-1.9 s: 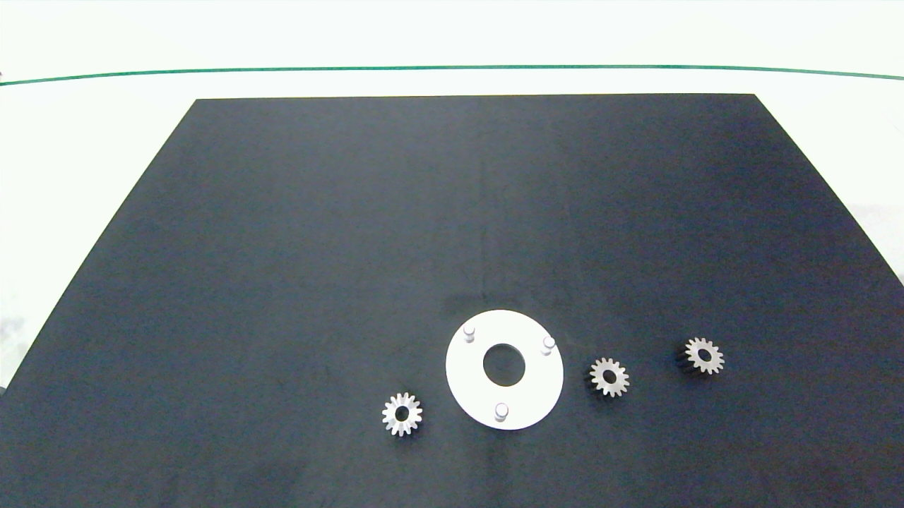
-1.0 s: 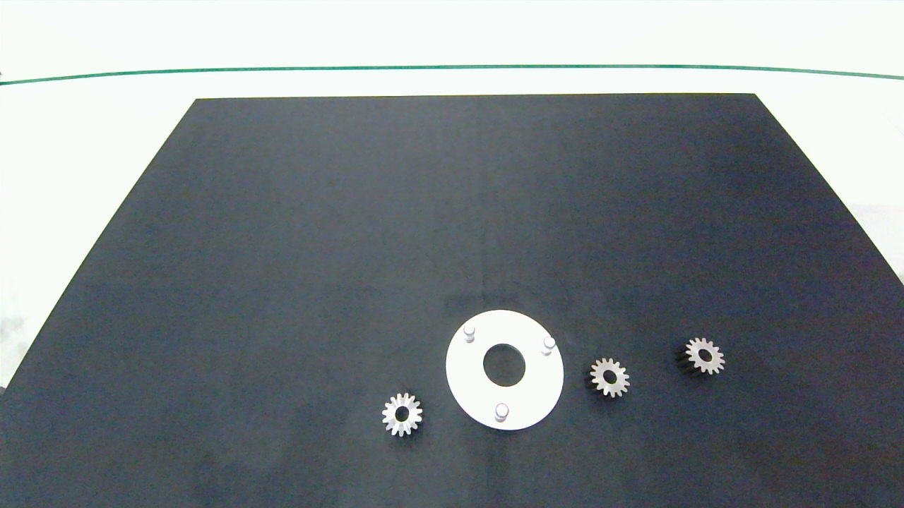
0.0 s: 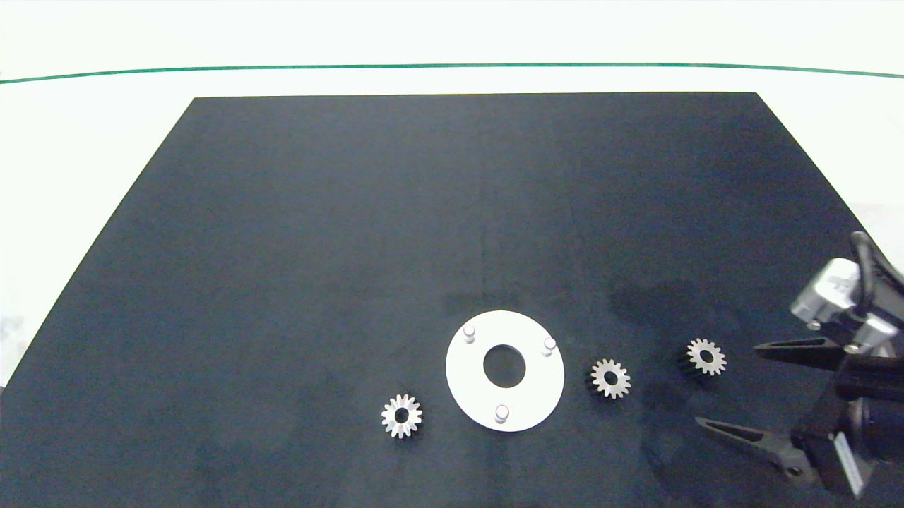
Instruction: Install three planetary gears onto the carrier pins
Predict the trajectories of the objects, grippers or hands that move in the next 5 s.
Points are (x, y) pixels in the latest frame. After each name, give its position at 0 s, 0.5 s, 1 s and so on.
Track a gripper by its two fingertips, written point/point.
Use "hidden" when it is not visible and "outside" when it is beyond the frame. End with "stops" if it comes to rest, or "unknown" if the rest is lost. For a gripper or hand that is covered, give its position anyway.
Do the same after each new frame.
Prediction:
small metal gear: (609, 378) (609, 378) (609, 378) (609, 378) (609, 378) (608, 379) (607, 382) (605, 384) (619, 391) (616, 403) (571, 418)
robot's right gripper: (710, 417)/(767, 348) (615, 429)/(664, 359) (586, 413)/(636, 350) (589, 406)/(631, 354) (581, 401)/(615, 360) (580, 394)/(607, 363) (585, 386)/(604, 364) (591, 385)/(603, 372) (604, 389)/(608, 384) (617, 397)/(622, 389) (561, 411)/(565, 402)

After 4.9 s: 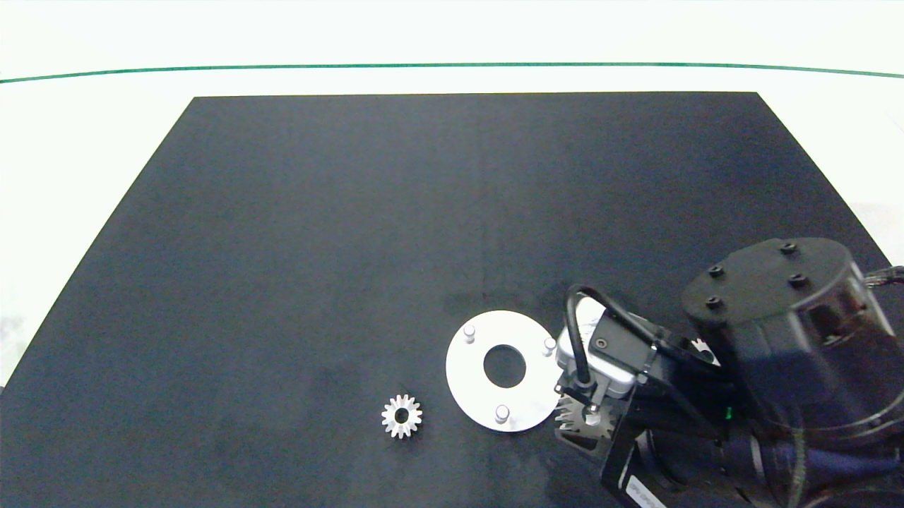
small metal gear: (579, 416) (550, 422) (521, 428) (513, 417) (506, 410) stops
robot's right gripper: (577, 409)/(581, 401) (528, 413)/(532, 405) (510, 425)/(514, 417) (502, 415)/(506, 408) (493, 408)/(497, 400) (497, 403)/(501, 396) (498, 404)/(502, 397) (472, 443)/(522, 362) (518, 436)/(570, 352) (755, 439)/(817, 371) (769, 396)/(847, 356)

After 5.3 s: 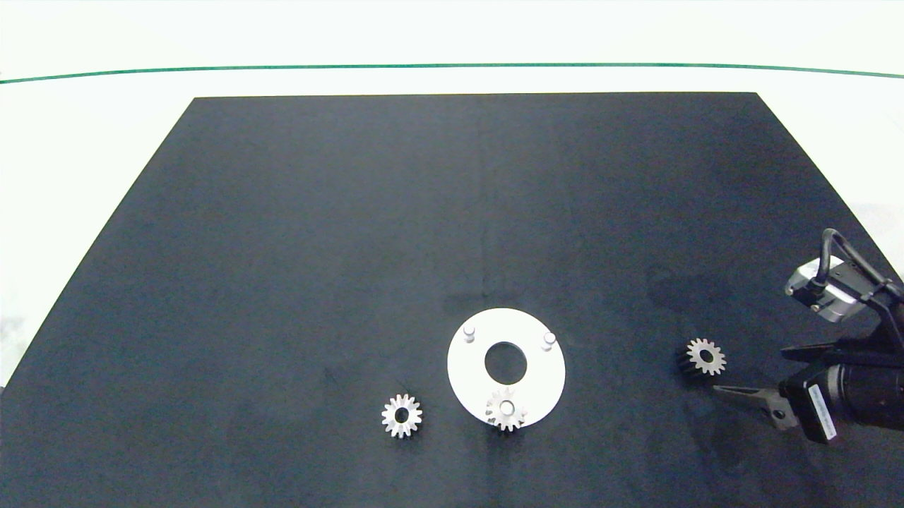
small metal gear: (703, 357) (703, 357) (703, 357) (703, 357) (699, 356) (696, 359) (696, 360) (659, 349) (621, 338) (585, 330) (557, 336)
robot's right gripper: (722, 384)/(790, 347) (694, 371)/(755, 338) (680, 366)/(730, 339) (672, 366)/(710, 343) (673, 359)/(702, 342) (678, 358)/(698, 347) (684, 358)/(695, 351) (689, 356)/(694, 352) (670, 321)/(675, 317) (581, 330)/(586, 324) (552, 335)/(557, 330)

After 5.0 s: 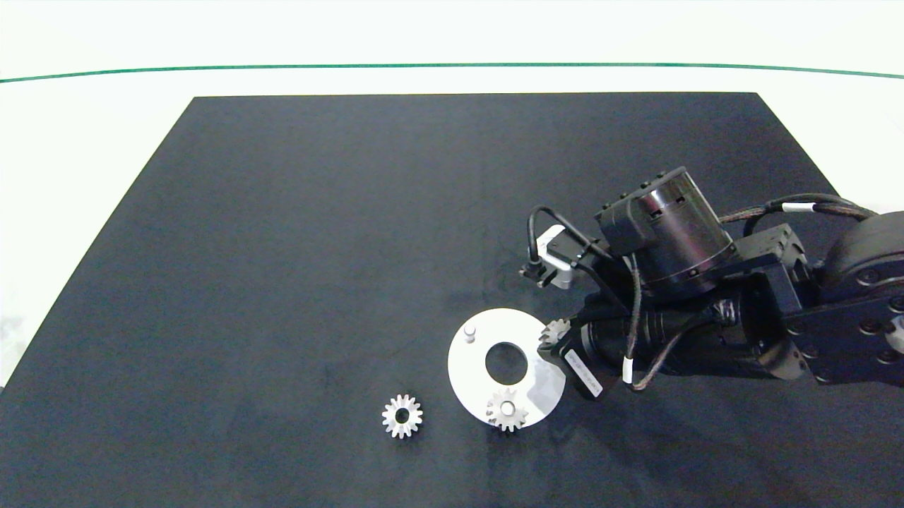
robot's left gripper: outside outside outside outside outside outside outside (41, 433)/outside (232, 377)/(302, 445) (296, 400)/(355, 473) (331, 390)/(388, 464)
robot's right gripper: (552, 335)/(557, 330) (548, 336)/(553, 331) (547, 333)/(552, 328) (546, 330)/(551, 325) (540, 328)/(544, 324) (513, 358)/(568, 306) (543, 361)/(602, 306) (816, 411)/(879, 321) outside outside outside

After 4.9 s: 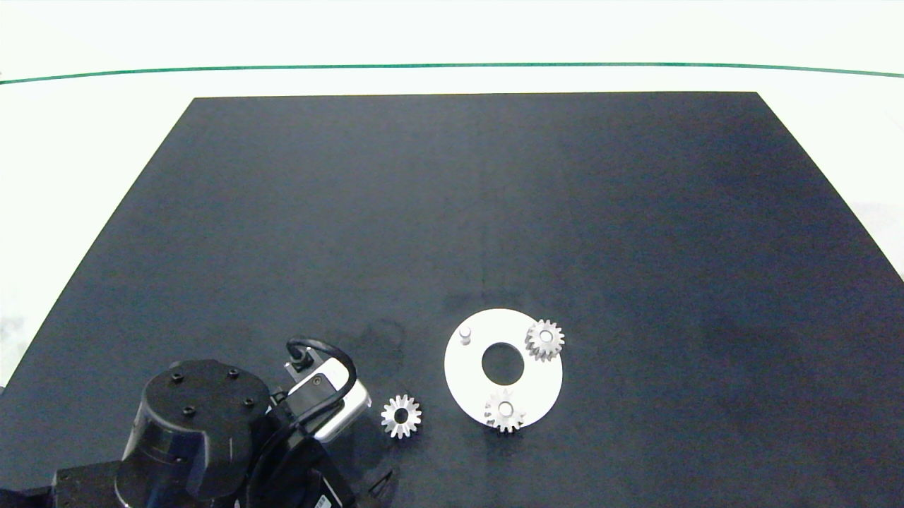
small metal gear: (403, 415) (403, 415) (403, 415) (403, 415) (403, 415) (403, 415) (404, 418) (405, 419) (415, 404) (434, 368) (470, 336)
robot's left gripper: (328, 391)/(384, 464) (349, 384)/(406, 461) (368, 381)/(424, 456) (381, 388)/(426, 450) (386, 393)/(422, 444) (391, 398)/(419, 437) (395, 404)/(415, 431) (400, 411)/(412, 427) (410, 401)/(417, 411) (428, 362)/(437, 373) (466, 331)/(475, 342)

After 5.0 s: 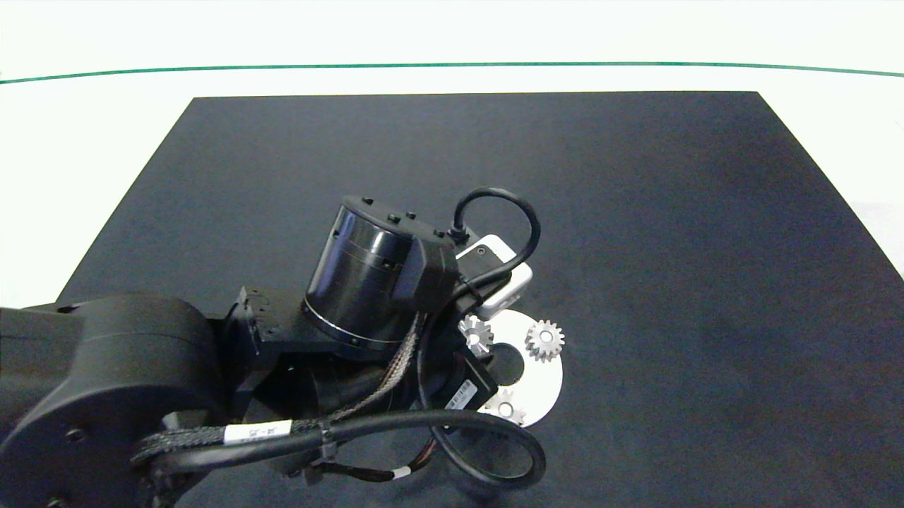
robot's left gripper: (466, 331)/(475, 342) (479, 337)/(487, 347) (460, 320)/(467, 329) (459, 321)/(466, 330) (461, 323)/(469, 332) (464, 325)/(471, 334) (466, 326)/(473, 335) (463, 325)/(470, 334) (462, 325)/(470, 334) (443, 297)/(497, 361) (398, 264)/(457, 322)

